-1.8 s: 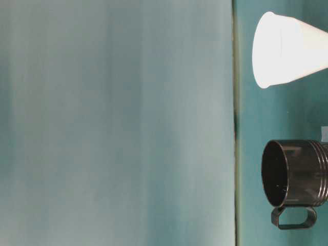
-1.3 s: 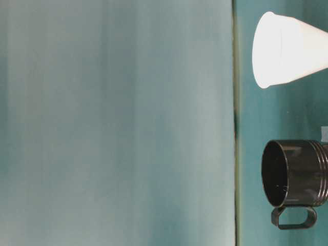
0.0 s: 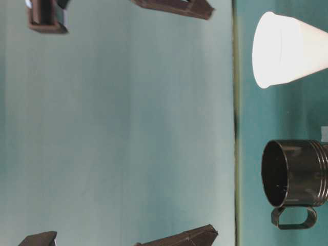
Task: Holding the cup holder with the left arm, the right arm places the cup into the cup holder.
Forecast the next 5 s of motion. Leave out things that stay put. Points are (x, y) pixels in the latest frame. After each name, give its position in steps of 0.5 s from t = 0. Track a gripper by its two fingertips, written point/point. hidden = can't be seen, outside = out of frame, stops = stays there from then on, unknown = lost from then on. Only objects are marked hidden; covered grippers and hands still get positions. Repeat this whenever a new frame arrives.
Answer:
white paper cup: (292, 50) (292, 50) (292, 50) (292, 50) (292, 50) (292, 50) (292, 50) (291, 47) (290, 47) (282, 44) (237, 43)
black metal cup holder: (302, 176) (302, 176) (302, 176) (302, 176) (302, 176) (302, 176) (302, 176) (299, 173) (296, 167) (292, 160) (277, 141)
left gripper: (211, 227)/(217, 234) (224, 232)/(229, 239) (248, 225)/(264, 236) (273, 218)/(298, 234) (284, 211)/(312, 222) (286, 207)/(316, 216) (292, 207)/(314, 214) (303, 207)/(308, 210) (301, 203)/(305, 206) (296, 197)/(300, 200) (281, 179)/(285, 182)
right gripper: (212, 14)/(210, 12) (232, 35)/(230, 34) (248, 44)/(246, 42) (264, 52)/(262, 50) (278, 51)/(273, 49) (288, 52)/(279, 49) (289, 50)/(279, 47) (279, 48)/(275, 46) (276, 50)/(273, 48) (265, 49)/(263, 47) (216, 44)/(216, 42)

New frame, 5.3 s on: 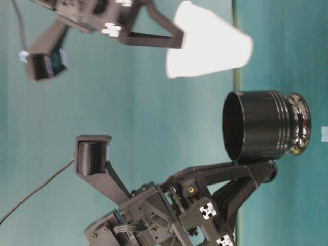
white paper cup: (206, 44) (144, 62) (144, 66) (170, 75) (199, 75) (229, 76) (229, 76) (229, 76) (231, 77) (232, 77) (234, 79)
black metal cup holder: (265, 129) (268, 105) (263, 92) (257, 84) (261, 83) (266, 83) (265, 81) (264, 81) (264, 82) (264, 82) (267, 84)
left gripper: (270, 166)/(274, 169) (273, 141)/(276, 144) (267, 129)/(271, 132) (261, 120)/(265, 123) (264, 120)/(268, 123) (267, 120)/(271, 123) (266, 118)/(269, 121) (265, 118)/(268, 121) (265, 119)/(269, 122) (265, 119)/(269, 122) (268, 121)/(271, 124)
right gripper: (182, 41)/(183, 40) (129, 53)/(127, 50) (130, 54)/(128, 52) (153, 63)/(151, 60) (182, 65)/(181, 63) (211, 68)/(211, 65) (212, 70)/(212, 67) (213, 71)/(212, 66) (217, 78)/(211, 65) (209, 69)/(206, 57) (195, 52)/(198, 44)

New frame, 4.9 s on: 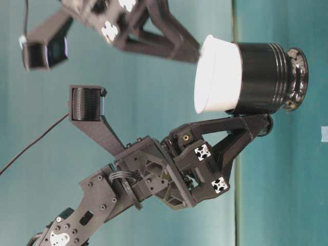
white paper cup: (232, 77) (248, 83) (265, 84) (273, 85) (276, 87) (278, 90) (280, 94) (284, 95) stops
black metal cup holder: (264, 82) (281, 88) (298, 89) (306, 90) (309, 92) (311, 94) (312, 97) stops
left gripper: (265, 119)/(269, 122) (282, 126)/(286, 129) (299, 127)/(303, 130) (308, 128)/(311, 131) (311, 130)/(314, 133) (314, 132)/(318, 135) (313, 135)/(322, 140) (298, 137)/(327, 145) (287, 143)/(316, 151) (263, 156)/(291, 166) (241, 168)/(267, 179)
right gripper: (199, 57)/(200, 50) (173, 26)/(182, 19) (151, 7)/(164, 4) (141, 4)/(156, 3) (139, 3)/(155, 1) (137, 2)/(155, 0) (136, 1)/(154, 0) outside outside outside outside

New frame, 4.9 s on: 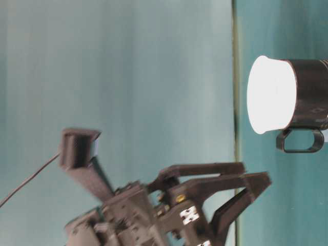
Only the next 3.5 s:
left gripper: (243, 167)/(270, 178) (230, 174)/(252, 184) (230, 173)/(253, 184) (231, 173)/(254, 183) (231, 173)/(254, 183) (232, 173)/(255, 183) (234, 173)/(257, 183) (235, 173)/(258, 183)

